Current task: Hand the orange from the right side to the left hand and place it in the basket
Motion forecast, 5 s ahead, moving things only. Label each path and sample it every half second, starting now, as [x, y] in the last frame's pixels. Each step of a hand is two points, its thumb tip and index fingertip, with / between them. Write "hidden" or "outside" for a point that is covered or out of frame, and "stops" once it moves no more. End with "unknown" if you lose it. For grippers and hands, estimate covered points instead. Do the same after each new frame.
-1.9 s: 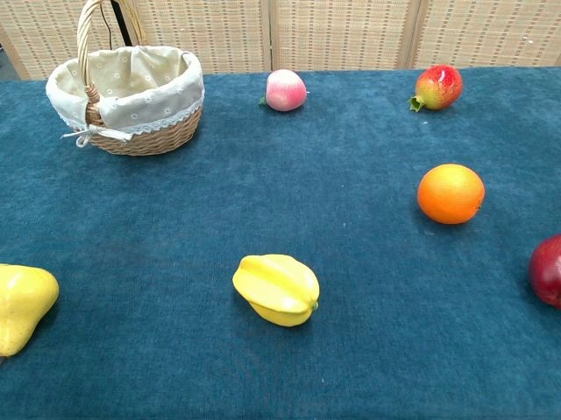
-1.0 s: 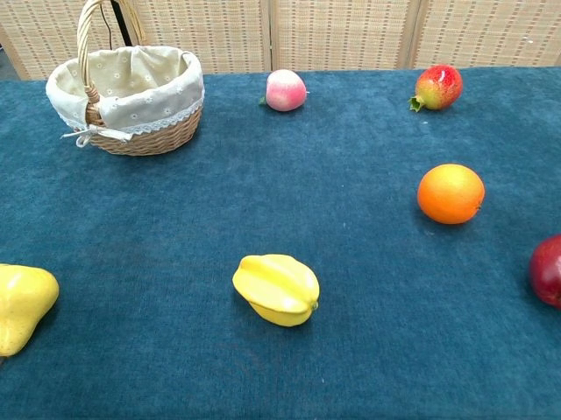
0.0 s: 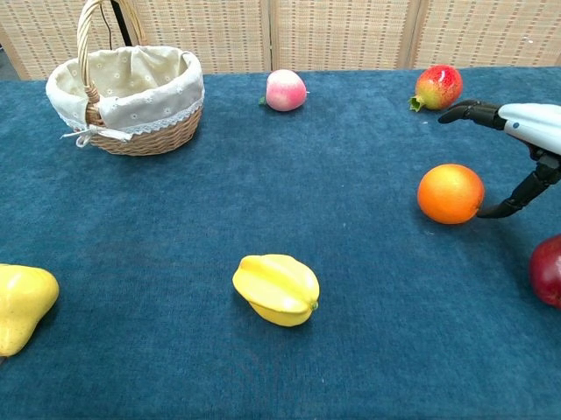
orange: [451, 193] [451, 193] [451, 193] [452, 184] [373, 164] [283, 187] [242, 183] [214, 176] [208, 163] [220, 161] [230, 167]
right robot hand: [478, 214]/[439, 121] [465, 230]/[432, 152] [451, 229]/[430, 171] [450, 219]/[432, 160] [373, 202]/[354, 137] [285, 224]/[268, 161] [245, 217]/[231, 158] [215, 208]/[206, 150] [210, 196]/[199, 136] [222, 191]/[207, 123] [245, 181]/[223, 102]

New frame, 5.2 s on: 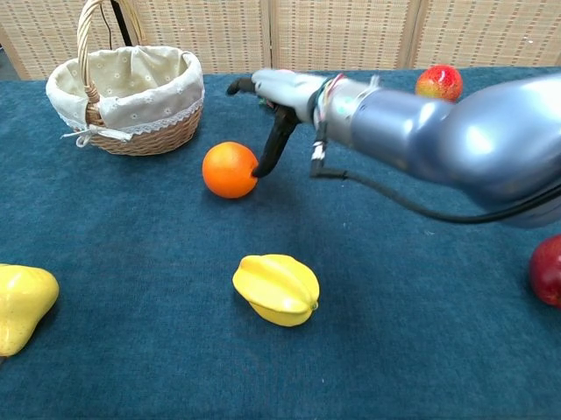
orange: [231, 170] [224, 182] [215, 190] [214, 194] [214, 194] [214, 194] [214, 194] [214, 194] [211, 192] [200, 181] [167, 135]
left robot hand: outside outside outside outside [83, 189]/[107, 79] [146, 203]/[177, 93] [178, 217]/[209, 115] [190, 226]/[220, 129] [200, 225]/[224, 146] [190, 201]/[204, 150] [154, 156]/[171, 103]
right robot hand: [254, 174]/[229, 92] [414, 110]/[373, 21] outside outside outside outside outside outside outside outside outside

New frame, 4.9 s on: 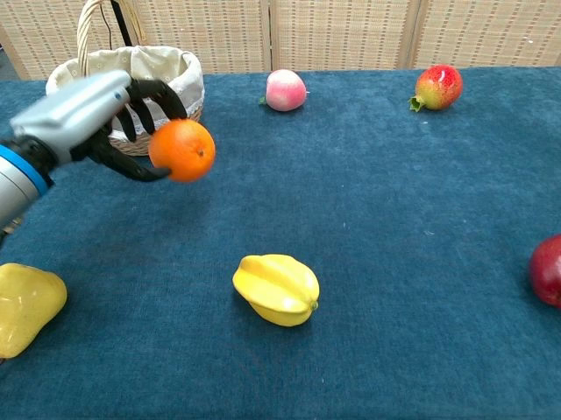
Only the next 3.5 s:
orange: [181, 150] [108, 75] [98, 55] [119, 49] [93, 53] [82, 100] stops
left robot hand: [169, 171]/[184, 118] [95, 96]/[117, 42] [86, 75]/[112, 27] [110, 69]/[133, 22] [84, 65]/[109, 15] [74, 74]/[98, 0] [82, 75]/[79, 0] outside

